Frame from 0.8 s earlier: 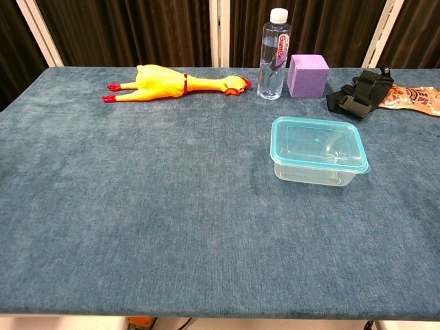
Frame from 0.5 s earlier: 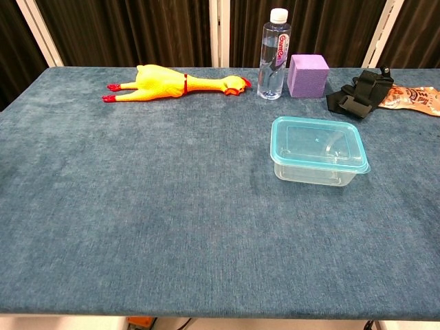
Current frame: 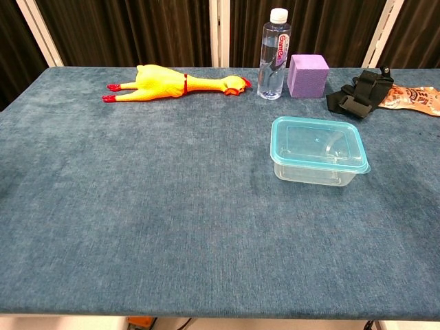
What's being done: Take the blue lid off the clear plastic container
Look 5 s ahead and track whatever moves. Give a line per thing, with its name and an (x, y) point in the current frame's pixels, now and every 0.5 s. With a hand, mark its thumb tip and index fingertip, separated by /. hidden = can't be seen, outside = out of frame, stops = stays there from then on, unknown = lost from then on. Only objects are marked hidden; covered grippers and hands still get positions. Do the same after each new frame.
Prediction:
blue plastic lid: (318, 144) (318, 144) (234, 140) (229, 141) (227, 141) (228, 140) (231, 137) (233, 135) (232, 138) (230, 138) (228, 139)
clear plastic container: (317, 153) (317, 153) (234, 148) (229, 149) (226, 150) (227, 147) (230, 144) (232, 144) (230, 146) (229, 148) (226, 148)
left robot hand: outside outside outside (94, 135)/(148, 54) (144, 148)/(197, 73) (200, 164)/(248, 100) (202, 165)/(242, 106) (205, 164)/(243, 108) (212, 166)/(241, 113) (210, 167)/(240, 114) (207, 167)/(237, 115)
right robot hand: outside (366, 146)/(335, 71) (282, 144)/(244, 68) (358, 101)/(359, 22) outside outside (414, 118)/(382, 11) (409, 126)/(375, 23) (346, 151)/(316, 51) (277, 172)/(248, 76) (265, 172)/(233, 82)

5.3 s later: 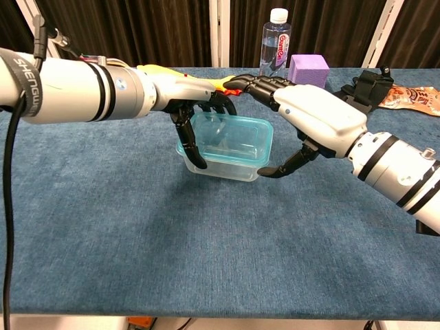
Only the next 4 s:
blue plastic lid: (226, 139) (223, 138) (223, 133) (223, 132) (224, 129) (231, 119) (267, 97) (340, 66) (349, 86)
clear plastic container: (225, 148) (222, 146) (222, 146) (222, 146) (224, 147) (232, 149) (244, 152) (250, 157) (252, 158)
left robot hand: (206, 168)/(236, 115) (203, 166)/(232, 113) (203, 166)/(232, 112) (203, 165)/(231, 109) (202, 166)/(231, 106) (193, 162)/(225, 100) (167, 147)/(199, 85) (129, 128)/(155, 64) (87, 119)/(109, 48)
right robot hand: (257, 172)/(223, 85) (254, 168)/(220, 80) (254, 157)/(221, 67) (251, 153)/(233, 100) (250, 147)/(244, 125) (259, 127)/(252, 115) (296, 94)/(290, 83) (368, 57)/(364, 44) (387, 85)/(367, 57)

